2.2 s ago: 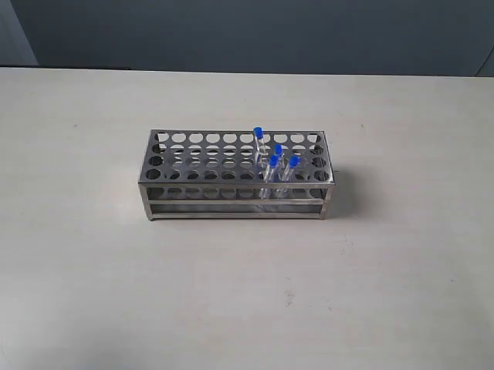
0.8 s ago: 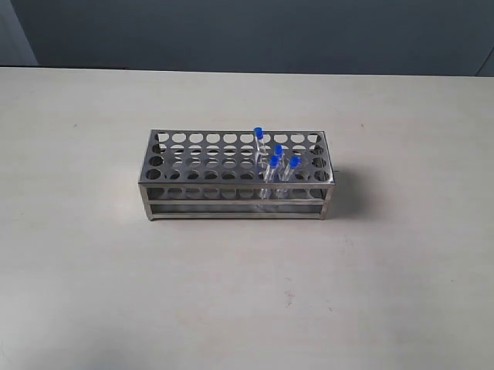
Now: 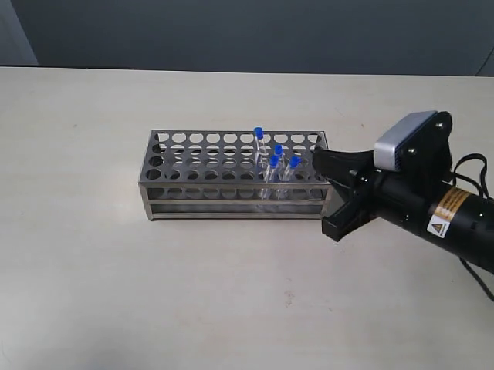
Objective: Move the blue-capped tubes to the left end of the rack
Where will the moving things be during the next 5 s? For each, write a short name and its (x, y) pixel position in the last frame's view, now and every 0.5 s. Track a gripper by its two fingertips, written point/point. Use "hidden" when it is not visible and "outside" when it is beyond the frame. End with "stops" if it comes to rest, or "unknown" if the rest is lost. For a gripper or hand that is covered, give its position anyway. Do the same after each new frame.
blue-capped clear tube: (285, 183) (285, 183) (285, 183) (284, 182) (283, 181) (283, 178) (288, 154) (213, 95) (167, 104) (161, 119) (163, 131)
robot's right gripper: (316, 157)/(316, 157) (295, 176)/(321, 152) (283, 162)/(308, 142) (295, 158)/(296, 158) (281, 161)/(303, 145) (282, 154)/(290, 149) (290, 132)/(298, 126) (199, 45)/(208, 38) (152, 77)/(160, 70) (146, 85)/(154, 78) (150, 106)/(157, 99)

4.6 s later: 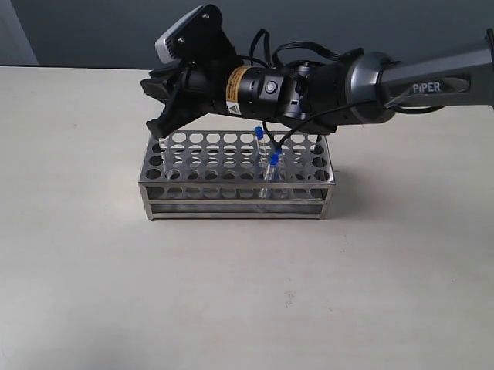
blue-capped clear tube: (161, 121) (163, 133) (165, 145) (166, 150) stops
blue-capped clear tube: (267, 183) (267, 183) (267, 183) (267, 183) (267, 183) (267, 183) (268, 175) (247, 107) (173, 112) (157, 140) (156, 118)
robot's right gripper: (147, 87)/(154, 80) (149, 108)/(157, 102) (136, 115)/(155, 96) (268, 122)/(293, 108) (252, 159)/(277, 147) (258, 170)/(281, 161) (266, 164)/(275, 160) (254, 82)/(265, 76) (163, 96)/(171, 89) (144, 122)/(152, 114) (140, 100)/(147, 92)

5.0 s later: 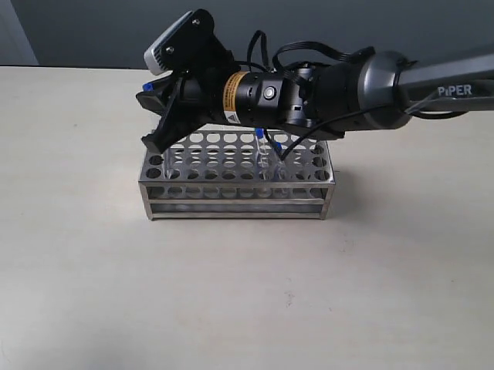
blue-capped clear tube: (156, 118) (158, 135) (160, 150) (161, 158) (161, 163) stops
blue-capped clear tube: (281, 170) (281, 170) (281, 170) (281, 170) (275, 157) (262, 124) (248, 91) (202, 105) (149, 140) (147, 136) (154, 153)
robot's right gripper: (140, 100)/(147, 92) (146, 127)/(153, 119) (144, 134)/(154, 125) (177, 77)/(199, 56) (266, 137)/(288, 122) (275, 149)/(283, 145) (272, 58)/(282, 52) (145, 95)/(154, 87) (126, 122)/(134, 114) (130, 122)/(139, 115) (147, 140)/(154, 133)

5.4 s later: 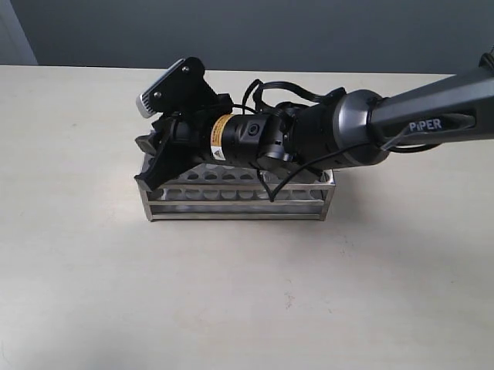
blue-capped clear tube: (262, 157) (262, 157) (263, 157) (263, 153) (237, 80) (169, 122) (155, 148) (155, 181) (156, 184) stops
robot's right gripper: (140, 144)/(158, 127) (252, 70)/(274, 57) (245, 133)/(264, 120) (253, 134)/(261, 129) (219, 60)/(228, 53) (144, 104)/(153, 96) (134, 128)/(142, 121) (134, 150)/(147, 138) (179, 79)/(180, 78) (385, 16)/(385, 16) (445, 18)/(445, 18)

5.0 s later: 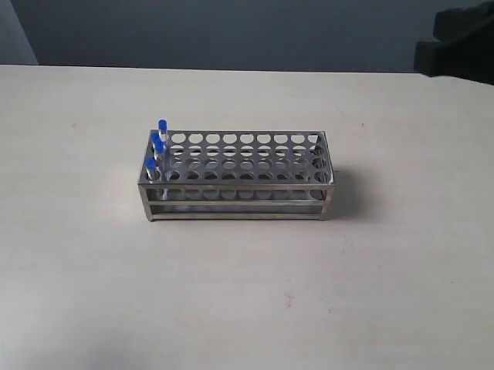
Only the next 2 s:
robot's right gripper: (445, 18)/(445, 18) outside outside outside outside

